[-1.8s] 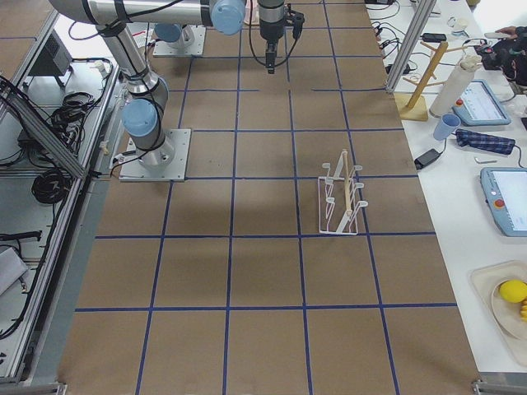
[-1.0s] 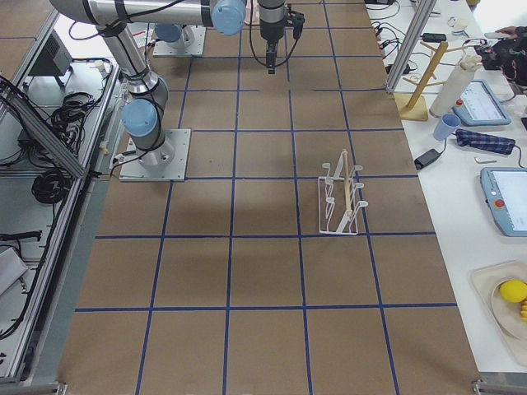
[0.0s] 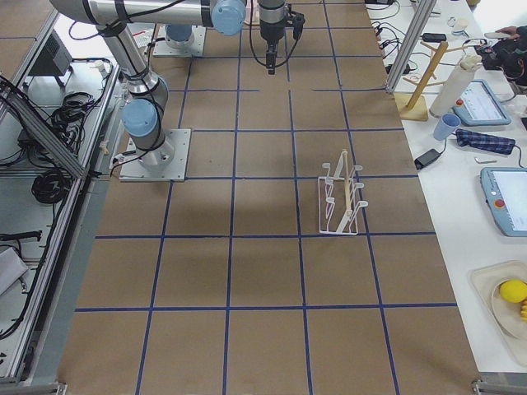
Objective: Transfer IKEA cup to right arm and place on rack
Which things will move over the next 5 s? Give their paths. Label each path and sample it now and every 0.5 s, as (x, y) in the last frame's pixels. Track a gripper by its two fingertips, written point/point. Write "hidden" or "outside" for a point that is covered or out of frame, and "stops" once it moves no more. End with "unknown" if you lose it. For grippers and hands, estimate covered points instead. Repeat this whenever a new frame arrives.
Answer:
robot's left gripper: outside outside outside outside outside/(265, 2) outside/(262, 1) outside/(263, 4) (272, 2)/(264, 6) (269, 5)/(267, 6) (269, 2)/(268, 2) outside
robot's right gripper: (275, 57)/(272, 74) (274, 57)/(271, 74) (274, 57)/(271, 74) (274, 57)/(272, 74) (274, 57)/(272, 74) (275, 57)/(272, 75) (275, 57)/(272, 75) (275, 57)/(272, 75) (275, 57)/(272, 75) (276, 55)/(273, 73) (277, 45)/(274, 65)

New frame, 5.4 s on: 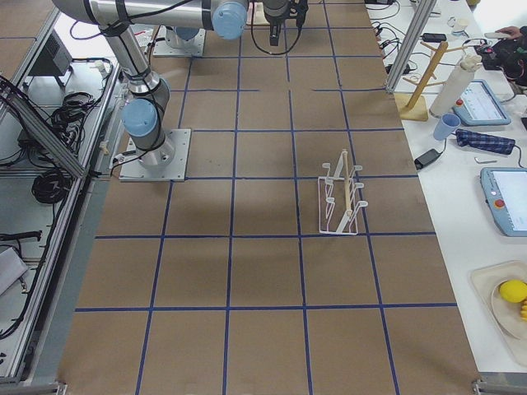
robot's right gripper: (279, 15)/(276, 40) outside/(279, 10) outside outside outside outside outside outside outside stops

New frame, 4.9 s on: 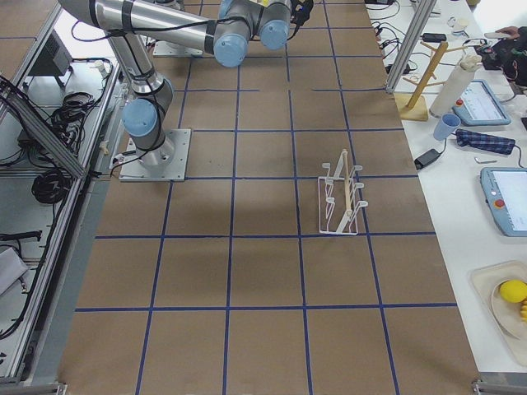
light blue cup: hidden hidden hidden hidden hidden hidden (297, 122) (310, 145) (317, 153) (322, 157) (324, 163)
robot's right gripper: outside outside outside/(301, 2) (303, 20)/(296, 39) (292, 55)/(287, 73) (289, 87)/(289, 103) (303, 112)/(307, 126) (313, 135)/(318, 149) (319, 142)/(324, 156) (323, 144)/(329, 158) (325, 151)/(330, 165)

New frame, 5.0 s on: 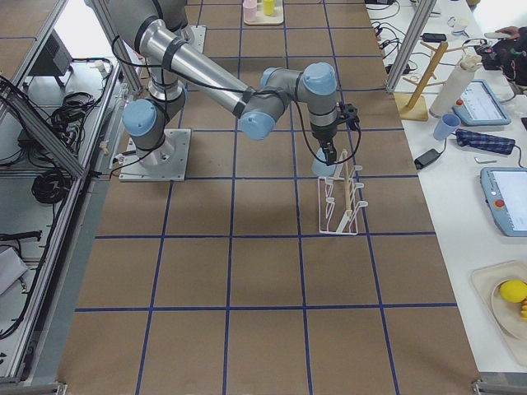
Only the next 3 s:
light blue cup: (324, 163) (323, 167) (321, 172) stops
robot's right gripper: (325, 151)/(330, 165) (323, 158)/(327, 172) (322, 162)/(326, 176) (321, 161)/(326, 178) (318, 150)/(324, 170) (293, 112)/(298, 133) (276, 72)/(277, 91)

